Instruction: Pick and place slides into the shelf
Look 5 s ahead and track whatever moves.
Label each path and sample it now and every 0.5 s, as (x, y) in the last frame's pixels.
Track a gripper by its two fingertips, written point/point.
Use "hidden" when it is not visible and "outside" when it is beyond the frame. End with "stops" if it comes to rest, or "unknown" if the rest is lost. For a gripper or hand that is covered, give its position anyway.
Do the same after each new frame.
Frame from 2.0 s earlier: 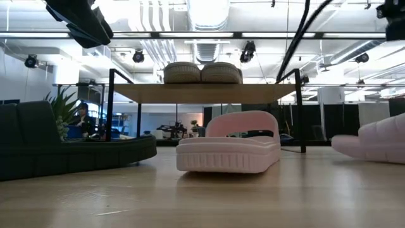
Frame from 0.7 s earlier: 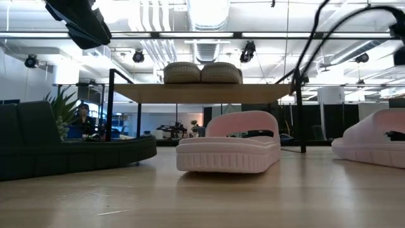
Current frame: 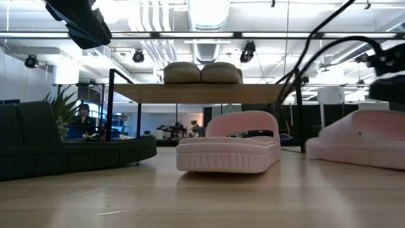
pink slide sandal: (228, 143) (237, 144) stops
pink slide sandal: (361, 141) (339, 143) (339, 143) (339, 143) (337, 142) (337, 142) (337, 142) (337, 142) (337, 142) (330, 142) (320, 141)
robot's right gripper: outside (357, 131)/(358, 131) outside outside outside outside outside outside outside outside (378, 151)/(380, 151)

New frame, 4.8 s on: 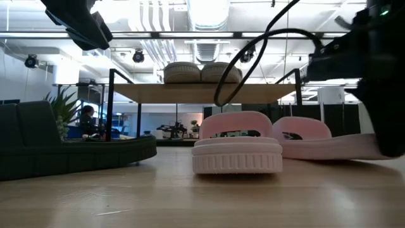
pink slide sandal: (237, 144) (237, 144) (237, 144) (237, 144) (246, 143) (250, 142) (250, 142) (250, 142) (249, 141) stops
pink slide sandal: (327, 141) (310, 141) (310, 141) (310, 141) (310, 141) (310, 141) (310, 141) (310, 141) (307, 140) (304, 140) (303, 140)
wooden shelf with black metal frame: (206, 103) (206, 103) (206, 103) (206, 103) (206, 103) (206, 103) (206, 103) (206, 103) (208, 103) (205, 95) (203, 93)
beige slide sandal: (182, 73) (182, 73) (182, 73) (182, 73) (182, 73) (182, 73) (182, 73) (182, 73) (185, 73) (185, 58) (186, 56)
beige slide sandal: (221, 73) (221, 73) (221, 73) (221, 73) (221, 73) (221, 73) (221, 73) (221, 73) (224, 73) (226, 58) (232, 56)
robot's left gripper: (106, 43)/(106, 43) (105, 47)/(105, 46) (104, 48)/(104, 47) (104, 48)/(104, 47) (103, 51)/(103, 50) (98, 50)/(97, 50) (144, 55)/(144, 55) (189, 126)/(189, 126) (210, 137)/(210, 137) (205, 115)/(205, 115) (195, 120)/(195, 120)
robot's right gripper: (392, 157)/(394, 156) (344, 156)/(345, 156) (332, 98)/(333, 100) (229, 160)/(231, 161) (268, 175)/(269, 175) (261, 127)/(262, 128) (282, 46)/(283, 47) (291, 23)/(292, 23) (298, 25)/(299, 25) (342, 30)/(342, 31) (376, 43)/(377, 44)

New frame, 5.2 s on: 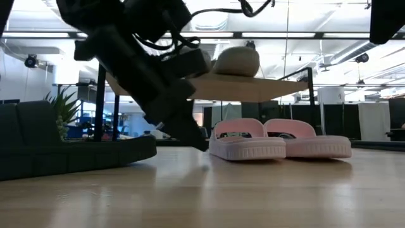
wooden shelf with black metal frame: (204, 96) (204, 96) (204, 96) (204, 97) (202, 98) (202, 98) (202, 98) (202, 98) (202, 98) (216, 100) (218, 101)
beige slide sandal: (188, 61) (186, 61) (186, 61) (184, 62) (181, 65) (181, 65) (181, 65) (181, 65) (180, 65) (190, 67) (191, 67)
beige slide sandal: (236, 62) (236, 64) (235, 64) (232, 65) (228, 67) (228, 67) (228, 67) (228, 67) (227, 66) (236, 66) (236, 66)
robot's left gripper: (199, 142)/(200, 142) (219, 117)/(219, 117) (110, 46)/(110, 46) (103, 74)/(104, 74) (104, 69)/(105, 69) (71, 70)/(71, 70) (81, 67)/(81, 67) (100, 70)/(100, 69) (113, 76)/(113, 76) (133, 87)/(134, 86) (125, 87)/(125, 87)
robot's right gripper: (377, 43)/(378, 44) (384, 55)/(384, 55) (395, 76)/(395, 77) (378, 75)/(378, 75) (352, 70)/(353, 70) (321, 72)/(322, 72) (302, 91)/(303, 92) (300, 92)/(301, 93) (301, 92)/(301, 93) (316, 96)/(317, 97) (315, 88)/(316, 88)

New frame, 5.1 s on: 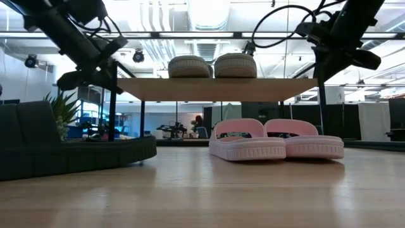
black slide sandal: (70, 144) (70, 144) (70, 144) (70, 144) (70, 144) (70, 144) (70, 144) (71, 144) (79, 144) (94, 146) (94, 146)
robot's left gripper: (120, 87)/(121, 87) (109, 68)/(110, 67) (66, 25)/(66, 25) outside outside outside outside outside outside outside outside
robot's right gripper: (314, 86)/(315, 86) (324, 65)/(325, 66) (335, 34)/(335, 34) (347, 29)/(348, 30) outside outside (87, 36)/(106, 59) (78, 59)/(102, 86) (76, 56)/(101, 84) (107, 92)/(134, 114) (91, 85)/(118, 109)

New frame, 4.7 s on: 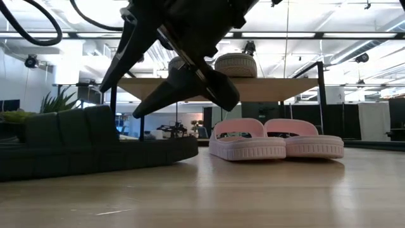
black slide sandal: (94, 146) (94, 146) (95, 146) (106, 98) (146, 82) (226, 132) (260, 150) (259, 153) (258, 156) (257, 155) (255, 154)
robot's right gripper: (106, 92)/(134, 113) (84, 95)/(113, 119) (79, 105)/(100, 122) (67, 78)/(68, 79) (138, 0)/(139, 1) (221, 87)/(222, 88) (225, 119)/(235, 126) (262, 40)/(311, 68) (317, 78)/(318, 79) (352, 55)/(313, 52) (306, 104)/(260, 75)

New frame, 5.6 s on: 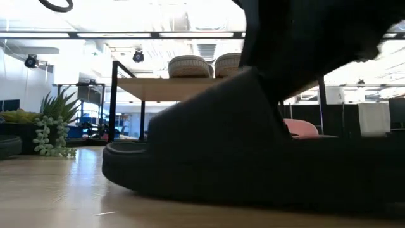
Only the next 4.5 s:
pink slide sandal: hidden (247, 141) (247, 141) (247, 141) (247, 141) (247, 141) (247, 141) (250, 141) (261, 141) (261, 141)
black slide sandal: (253, 153) (218, 92) (219, 126) (219, 141) (218, 144) (218, 144) (218, 144) (215, 144) (202, 144) (201, 144)
robot's left gripper: outside outside outside outside (67, 107)/(67, 107) (133, 109)/(133, 109) (128, 127)/(128, 127) (147, 148)/(147, 148) (158, 147)/(158, 147) (120, 118)/(120, 118)
robot's right gripper: (249, 113)/(238, 103) (186, 88)/(186, 88) (199, 113)/(202, 109) (208, 103)/(211, 98) (195, 11)/(204, 16) outside outside outside outside outside

